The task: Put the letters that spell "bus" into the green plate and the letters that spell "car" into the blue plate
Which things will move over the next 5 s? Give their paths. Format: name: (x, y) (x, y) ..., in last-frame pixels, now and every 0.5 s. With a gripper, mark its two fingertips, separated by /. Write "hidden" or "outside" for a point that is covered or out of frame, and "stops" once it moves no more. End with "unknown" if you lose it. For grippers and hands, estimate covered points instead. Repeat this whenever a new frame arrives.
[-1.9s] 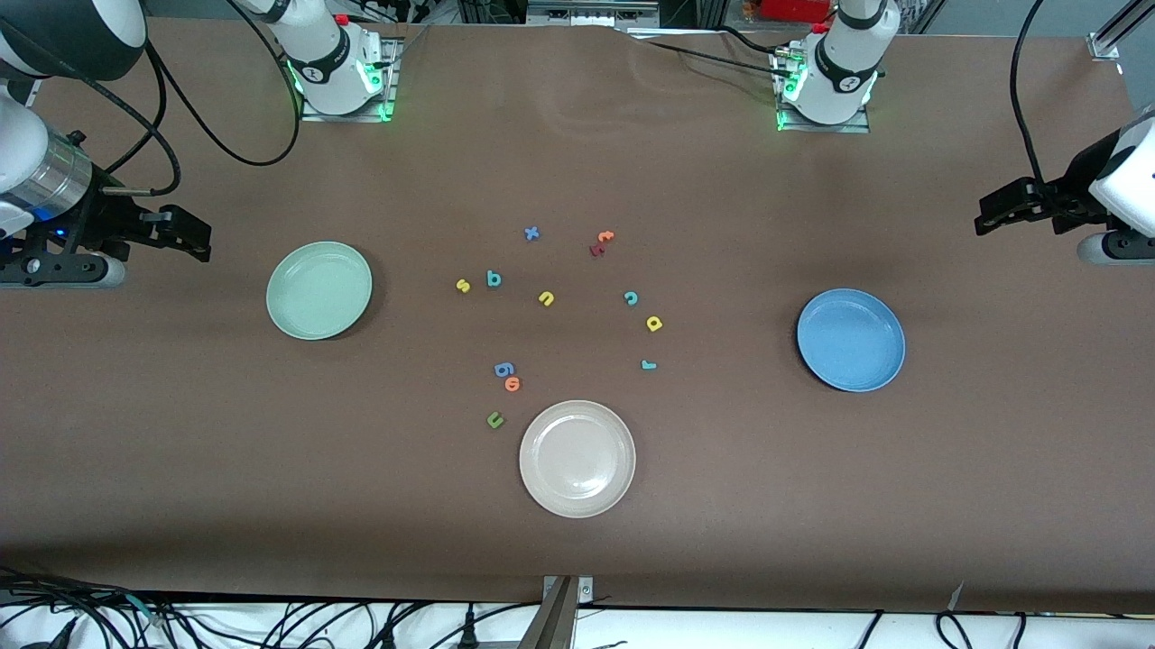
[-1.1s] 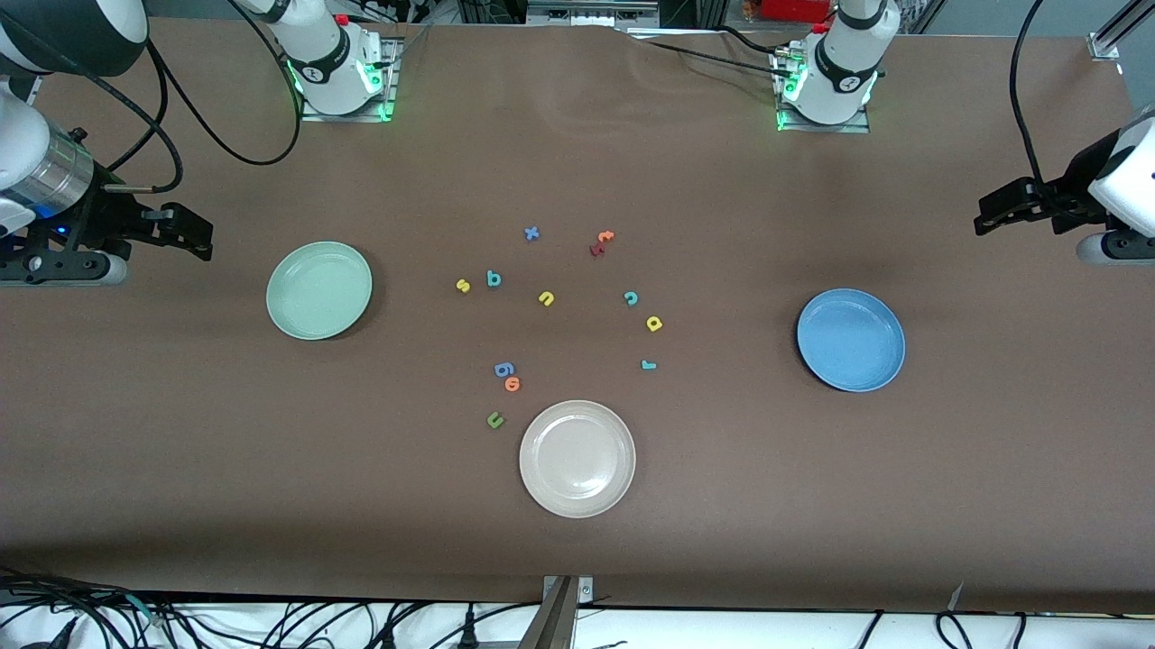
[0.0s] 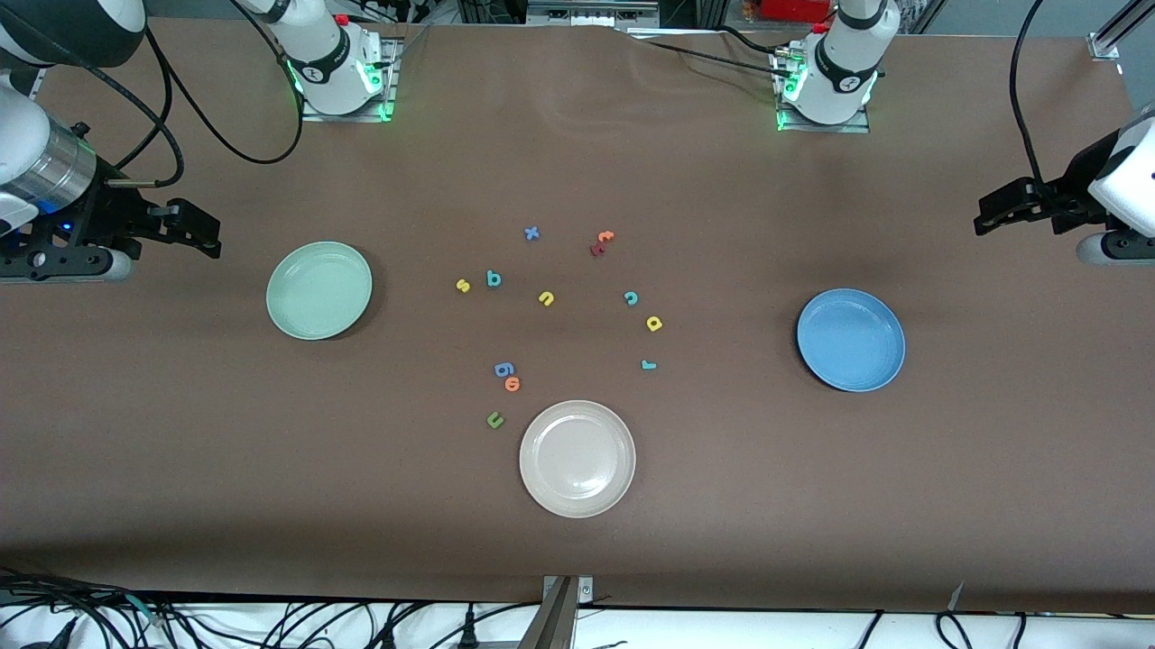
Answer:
robot's left gripper: (978, 227)/(1050, 226) (978, 227)/(1050, 226) (978, 227)/(1050, 226) (978, 227)/(1050, 226) (978, 227)/(1050, 226) (978, 227)/(1050, 226) (978, 227)/(1050, 226) (978, 227)/(1050, 226) (972, 231)/(1043, 231) (918, 252)/(984, 255) (806, 287)/(863, 293)
robot's right gripper: (143, 253)/(215, 252) (142, 253)/(214, 252) (141, 251)/(213, 250) (141, 251)/(213, 250) (141, 250)/(213, 250) (141, 250)/(213, 250) (143, 250)/(214, 249) (149, 246)/(218, 250) (216, 243)/(281, 253) (287, 237)/(347, 255) (371, 236)/(423, 257)

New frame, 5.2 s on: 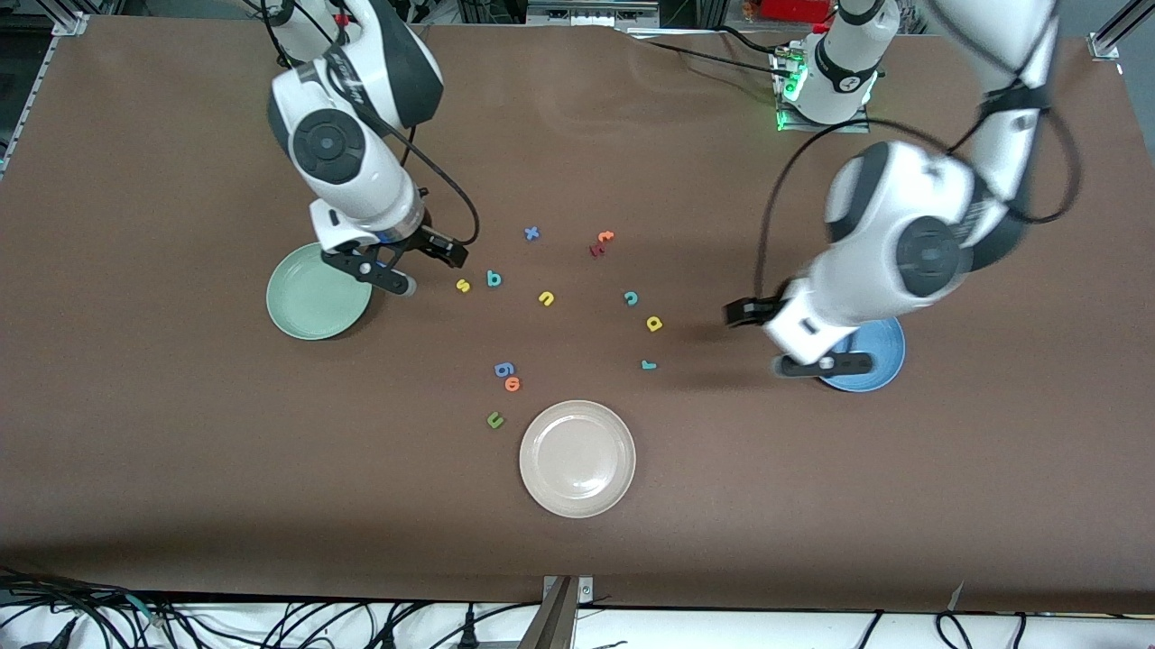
yellow letter s: (462, 285) (462, 285) hidden hidden hidden hidden hidden hidden hidden hidden (310, 292)
robot's left gripper: (732, 320)/(787, 318) (639, 344)/(687, 334) (630, 337)/(675, 326) (628, 331)/(671, 322) (634, 326)/(668, 319) (636, 324)/(661, 320) (637, 324)/(658, 320) (638, 324)/(654, 321) (640, 324)/(653, 321) (648, 322)/(661, 320) (670, 326)/(684, 324)
robot's right gripper: (402, 240)/(451, 261) (417, 253)/(460, 272) (428, 274)/(467, 291) (439, 272)/(474, 290) (446, 280)/(474, 294) (455, 286)/(466, 291) (380, 285)/(392, 290) (268, 292)/(282, 295) (272, 302)/(286, 305) (258, 301)/(298, 308) (263, 294)/(309, 303)

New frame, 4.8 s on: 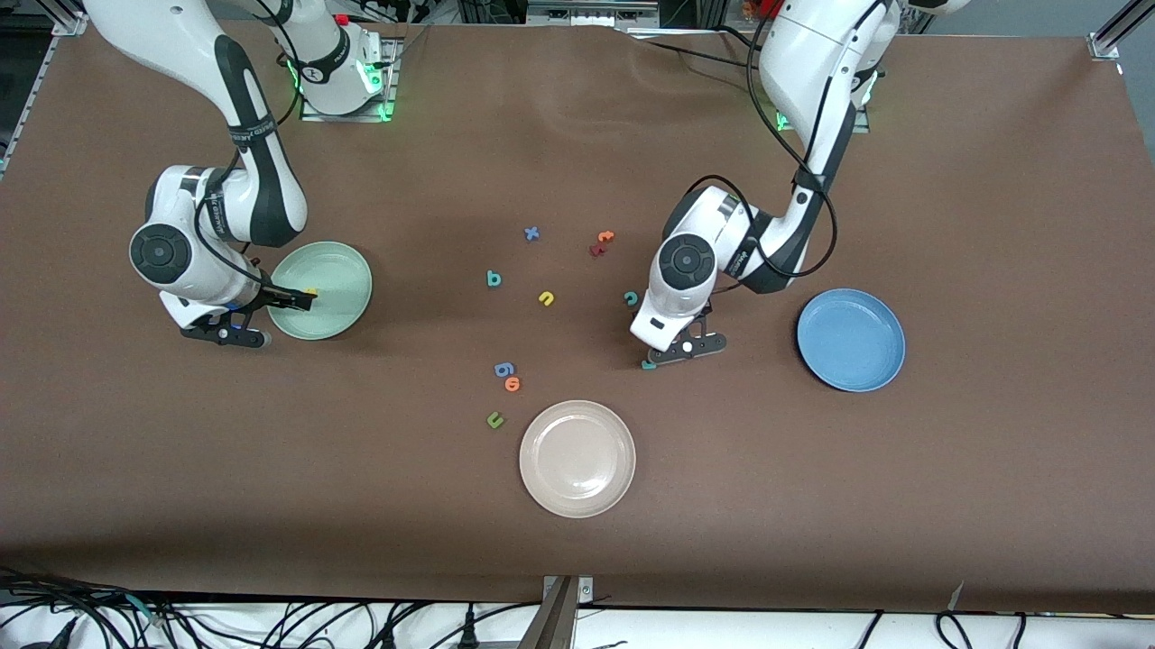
robot's left gripper: (660, 324)/(673, 321) (702, 329)/(717, 328) (790, 332)/(805, 336) (842, 330)/(857, 340) (818, 321)/(859, 349) (695, 324)/(742, 330) (612, 299)/(655, 290) (611, 291)/(652, 279) (615, 293)/(652, 282) (612, 291)/(645, 282) (615, 292)/(642, 285)
robot's right gripper: (254, 298)/(301, 306) (296, 288)/(341, 298) (382, 273)/(425, 291) (452, 277)/(493, 291) (475, 280)/(514, 290) (479, 280)/(502, 285) (480, 280)/(499, 285) (481, 282)/(494, 285) (403, 280)/(417, 284) (312, 286)/(326, 288) (306, 280)/(327, 284)

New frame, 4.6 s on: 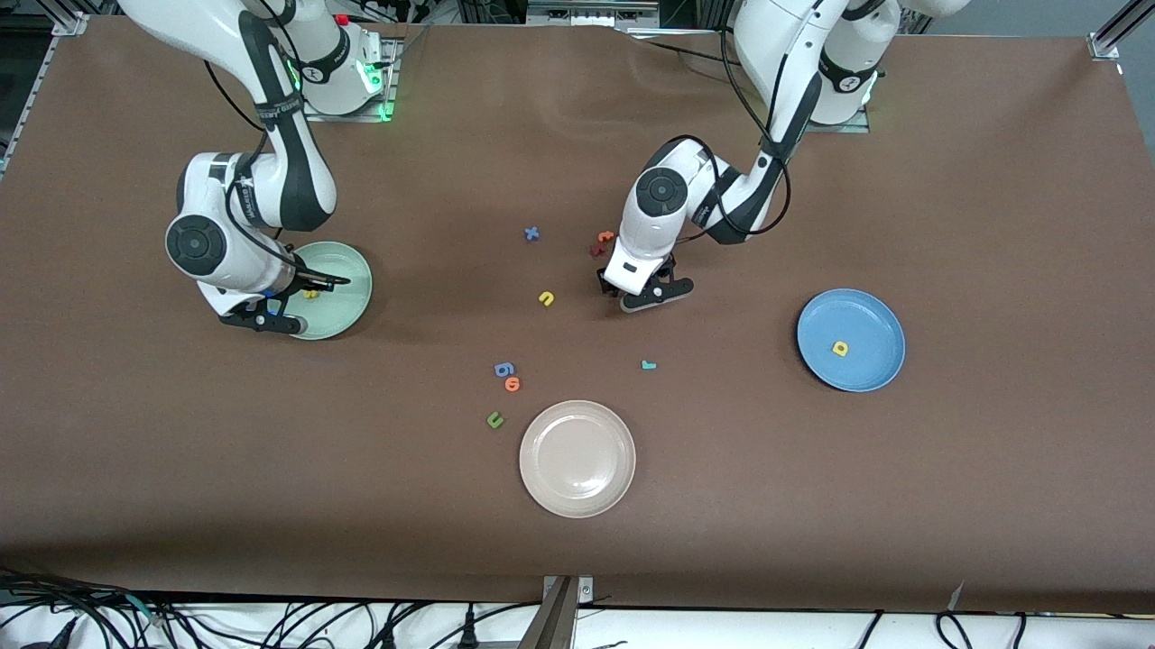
robot's left gripper: (613, 291)/(644, 282) (616, 292)/(640, 286) (621, 292)/(635, 288) (624, 291)/(632, 289) (622, 292)/(635, 288) (623, 296)/(639, 291) (623, 300)/(640, 295) (624, 301)/(639, 296) (627, 303)/(640, 299) (635, 307)/(648, 303) (696, 327)/(710, 326)
robot's right gripper: (308, 284)/(322, 286) (303, 279)/(330, 284) (316, 278)/(360, 287) (398, 272)/(441, 294) (479, 287)/(515, 315) (522, 294)/(553, 323) (536, 283)/(562, 306) (530, 278)/(555, 299) (533, 282)/(557, 304) (532, 283)/(555, 303) (542, 292)/(550, 300)

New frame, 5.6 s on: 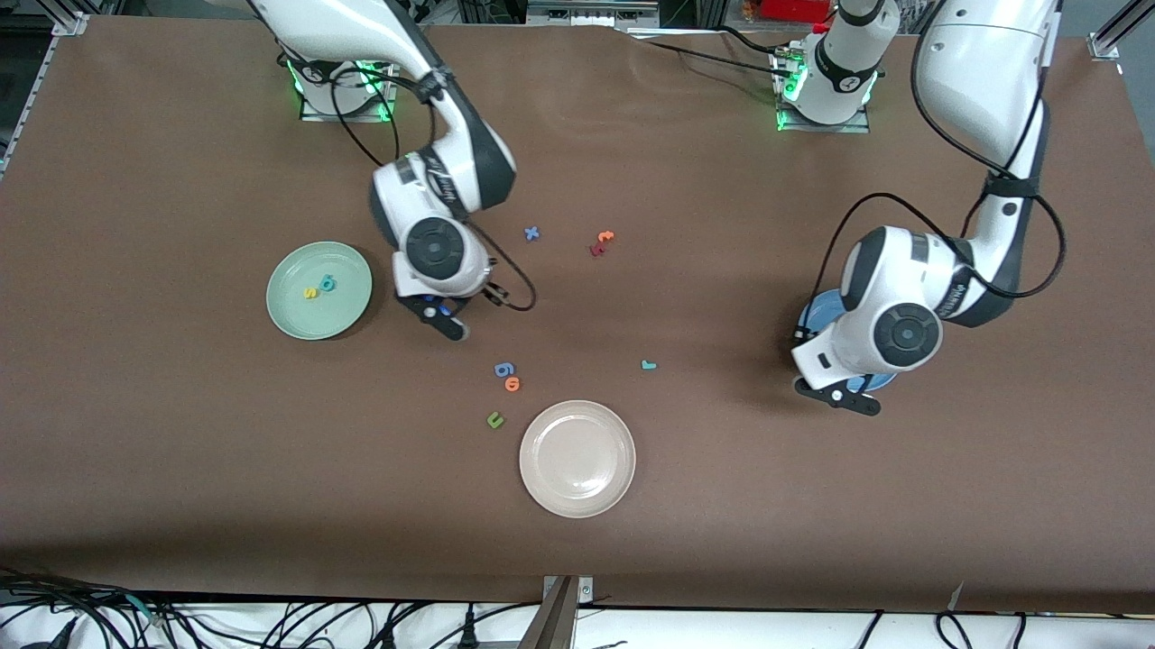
robot's left gripper: (810, 346)/(825, 350) (836, 340)/(857, 353) (798, 339)/(845, 349) (728, 365)/(764, 336) (652, 373)/(663, 327) (652, 382)/(656, 337) (646, 381)/(649, 338) (644, 377)/(647, 343) (645, 368)/(645, 358) (653, 363)/(654, 355) (692, 338)/(698, 331)
robot's right gripper: (474, 278)/(485, 286) (364, 278)/(377, 283) (337, 281)/(350, 284) (333, 278)/(356, 283) (299, 280)/(346, 291) (246, 271)/(299, 282) (184, 281)/(242, 294) (128, 293)/(192, 300) (128, 305)/(195, 309) (133, 301)/(199, 305) (138, 303)/(203, 307)

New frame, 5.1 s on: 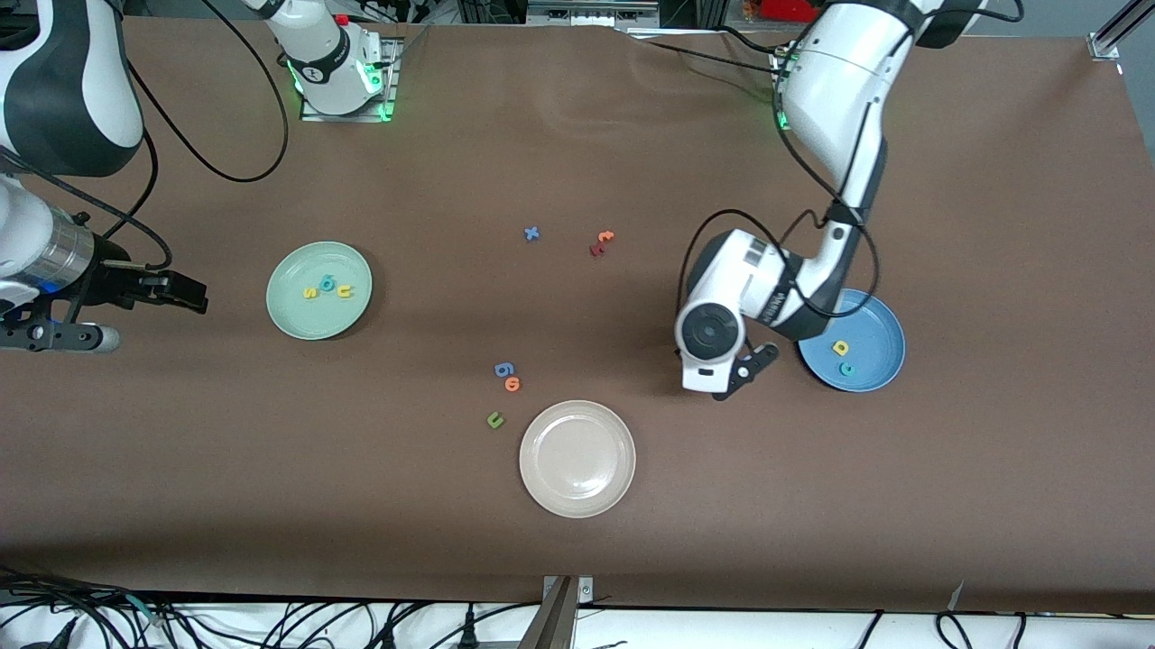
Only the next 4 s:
robot's left gripper: (703, 335)/(711, 328) (797, 323)/(807, 323) (851, 330)/(861, 335) (842, 328)/(883, 350) (899, 308)/(956, 324) (924, 278)/(989, 288) (961, 243)/(1034, 252) (982, 241)/(1055, 247) (985, 242)/(1057, 248)

